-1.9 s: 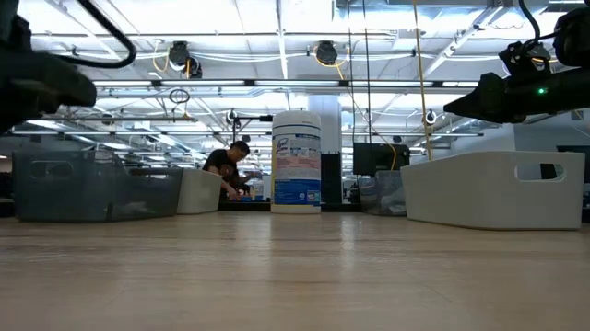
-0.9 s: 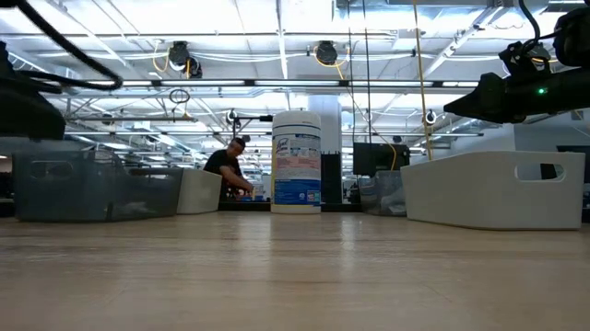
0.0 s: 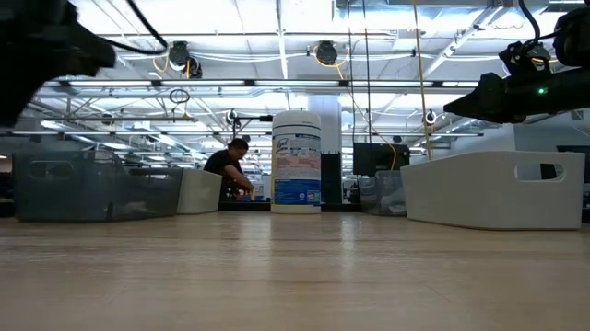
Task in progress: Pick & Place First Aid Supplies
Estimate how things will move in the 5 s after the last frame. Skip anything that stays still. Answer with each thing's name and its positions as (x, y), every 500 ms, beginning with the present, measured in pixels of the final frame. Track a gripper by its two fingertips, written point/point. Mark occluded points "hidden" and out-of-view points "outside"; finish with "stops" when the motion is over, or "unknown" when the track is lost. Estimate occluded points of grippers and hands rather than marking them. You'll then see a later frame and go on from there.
small white packet: hidden (74, 136) (95, 164) (110, 191) (101, 211) stops
robot's left gripper: outside (70, 140)/(70, 140) (104, 152)/(104, 152) (110, 195)/(110, 195) (104, 196)/(118, 199) (104, 169)/(121, 168) (51, 140)/(69, 135) outside outside outside outside

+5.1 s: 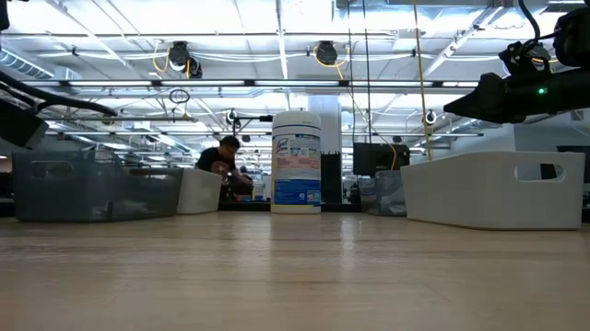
white gauze packet: hidden hidden hidden (14, 88) (85, 117) (105, 141) (111, 171) (117, 201) (118, 207) stops
robot's left gripper: outside outside outside outside (81, 126)/(81, 126) (103, 147)/(103, 147) (117, 181)/(117, 181) (110, 168)/(130, 168) (91, 139)/(112, 136) outside/(9, 109) outside

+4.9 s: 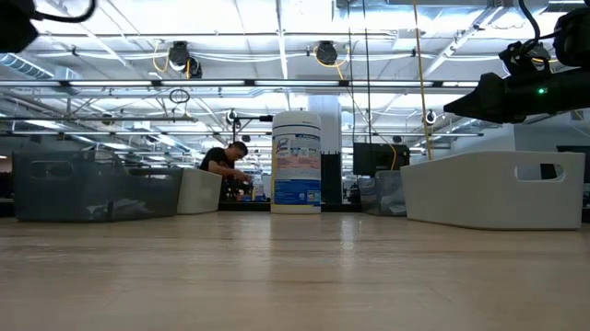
off-white wrapped bandage: hidden hidden hidden hidden hidden hidden (49, 128) (94, 136) (109, 171) (102, 187) (95, 202)
robot's left gripper: outside outside outside outside outside outside (45, 131)/(45, 131) (92, 139)/(92, 139) (105, 177)/(105, 177) (101, 186)/(107, 188) (109, 171)/(120, 170)

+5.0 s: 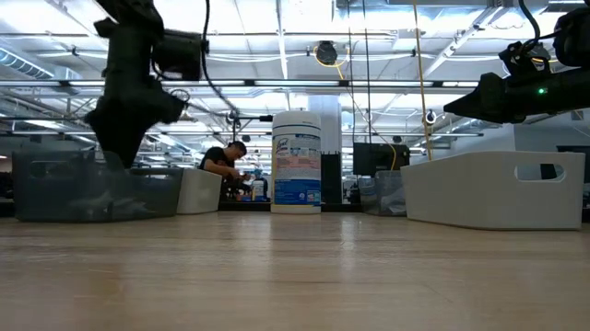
clear packet with orange contents: hidden hidden hidden hidden hidden hidden hidden hidden hidden (29, 142) (52, 150)
robot's left gripper: (109, 171)/(120, 170) (95, 138)/(89, 132) (20, 119)/outside outside outside outside outside outside outside outside (89, 135)/(89, 135)

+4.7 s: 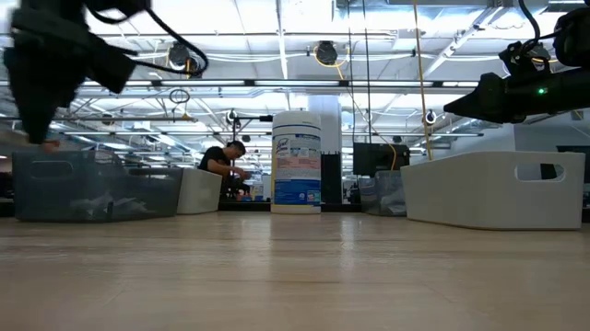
clear packet with orange contents: (29, 142) (67, 155) (105, 168) (110, 180) (106, 192) (104, 199) stops
robot's left gripper: (27, 144)/(27, 144) (115, 127)/(115, 127) (115, 167)/(115, 167) (109, 184)/(116, 184) (105, 177)/(118, 174) (80, 137)/(93, 133) (12, 118)/(29, 116) outside outside outside outside

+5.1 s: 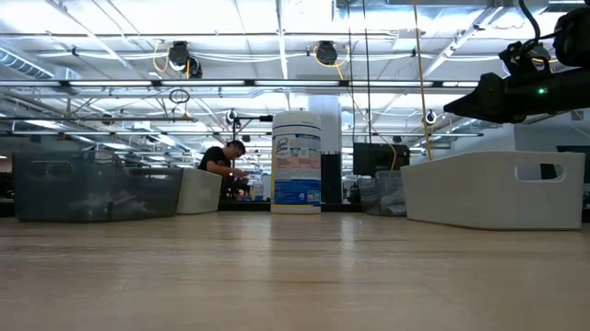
clear packet with orange contents: hidden hidden hidden hidden (53, 123) (93, 146) (132, 174) (134, 193) (131, 201) stops
robot's left gripper: outside outside outside outside (24, 120)/(24, 120) (93, 136)/(93, 136) (134, 178)/(135, 178) (147, 189)/(151, 189) (186, 147)/(196, 140) (192, 130)/(202, 112) (174, 112)/(180, 90)

